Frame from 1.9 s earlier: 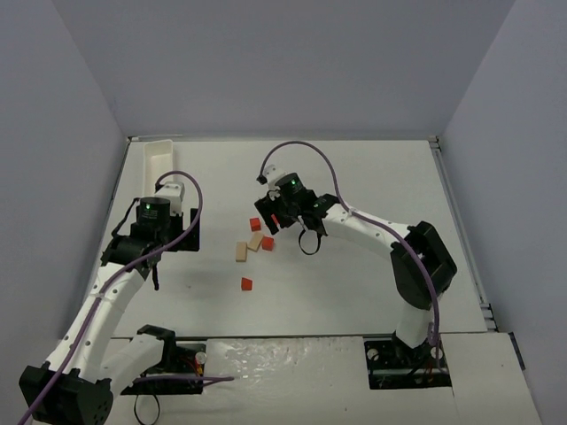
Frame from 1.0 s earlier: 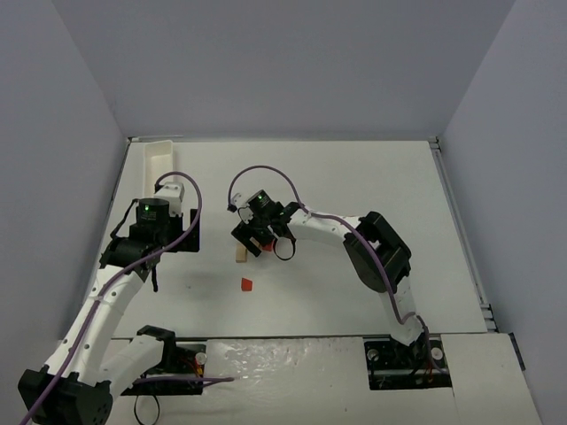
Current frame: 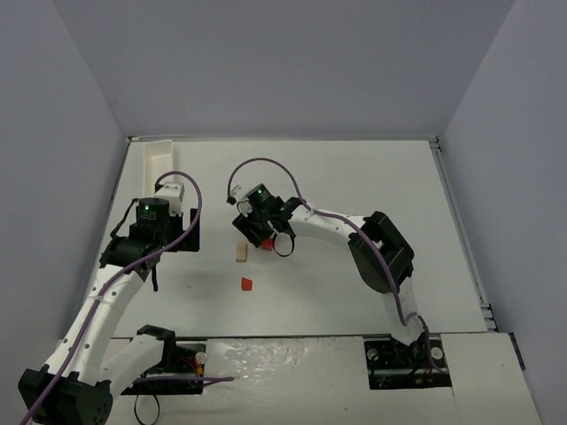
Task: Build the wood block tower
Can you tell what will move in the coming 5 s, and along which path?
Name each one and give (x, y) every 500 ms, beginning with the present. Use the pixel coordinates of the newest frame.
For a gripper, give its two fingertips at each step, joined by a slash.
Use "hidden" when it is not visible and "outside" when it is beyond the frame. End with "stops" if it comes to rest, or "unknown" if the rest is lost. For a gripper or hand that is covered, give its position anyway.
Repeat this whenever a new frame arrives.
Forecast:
robot's right gripper: (250, 239)/(260, 227) (310, 202)/(326, 197) (344, 208)/(361, 207) (342, 214)/(358, 213) (340, 216)/(355, 214) stops

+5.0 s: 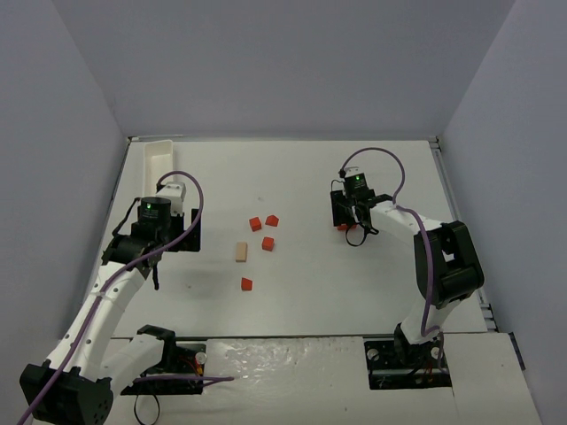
robot's right gripper: (339, 220)/(354, 218) (339, 220)/(354, 218) (339, 220)/(356, 218) (338, 220)/(355, 218) (336, 216)/(358, 213) (283, 220)/(303, 207) (263, 246)/(274, 232) (263, 247)/(270, 238) (265, 244)/(269, 239) (320, 201)/(327, 198) (349, 211)/(356, 210)

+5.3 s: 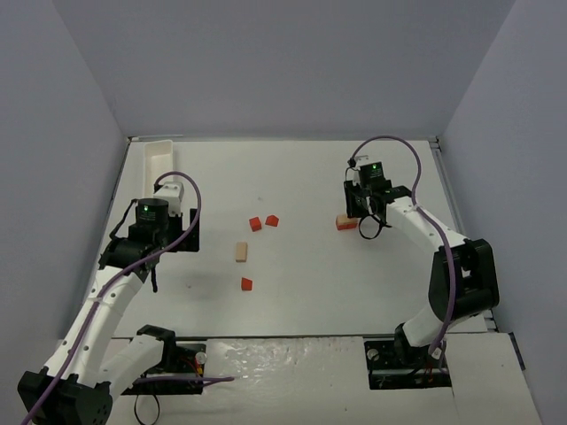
robot's right gripper: (350, 212)/(357, 211) (352, 215)/(358, 214) (351, 216)/(358, 215) (351, 214)/(358, 214) (350, 213)/(357, 212) (350, 213)/(357, 212) (349, 214)/(356, 213) (349, 214)/(356, 213) (345, 213)/(360, 211) (305, 200)/(320, 192) (248, 223)/(263, 214)

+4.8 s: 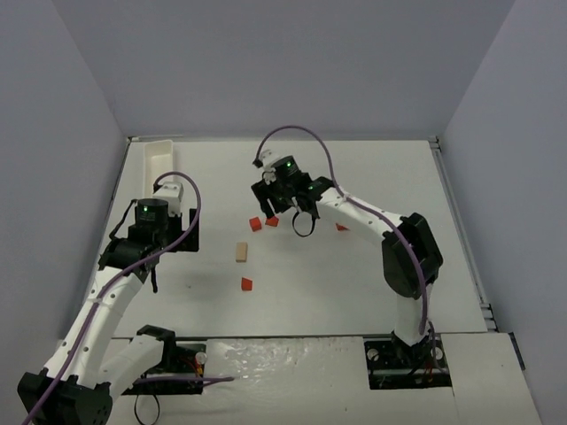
robot's right gripper: (263, 209)/(277, 199) (247, 222)/(261, 216) (249, 224)/(258, 220) (252, 221)/(258, 219) (300, 200)/(307, 198) (337, 208)/(344, 207) stops

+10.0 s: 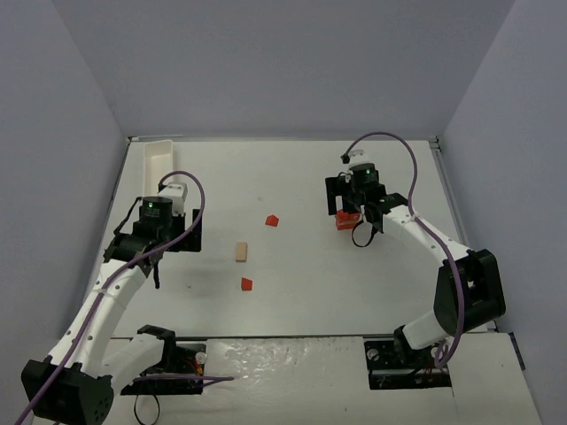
robot's left gripper: (165, 236)/(197, 238) (165, 235)/(197, 238) (165, 235)/(197, 238) (165, 235)/(197, 238) (165, 235)/(197, 238) (165, 235)/(197, 238) (165, 235)/(197, 238) (166, 236)/(198, 238) (166, 236)/(198, 238) (166, 235)/(198, 237) (150, 231)/(185, 231)
robot's right gripper: (331, 204)/(359, 199) (335, 208)/(364, 205) (335, 214)/(363, 211) (334, 217)/(361, 214) (335, 217)/(360, 214) (337, 218)/(359, 215) (338, 217)/(357, 215) (339, 218)/(356, 215) (335, 218)/(359, 214) (320, 195)/(345, 188) (257, 247)/(272, 224)

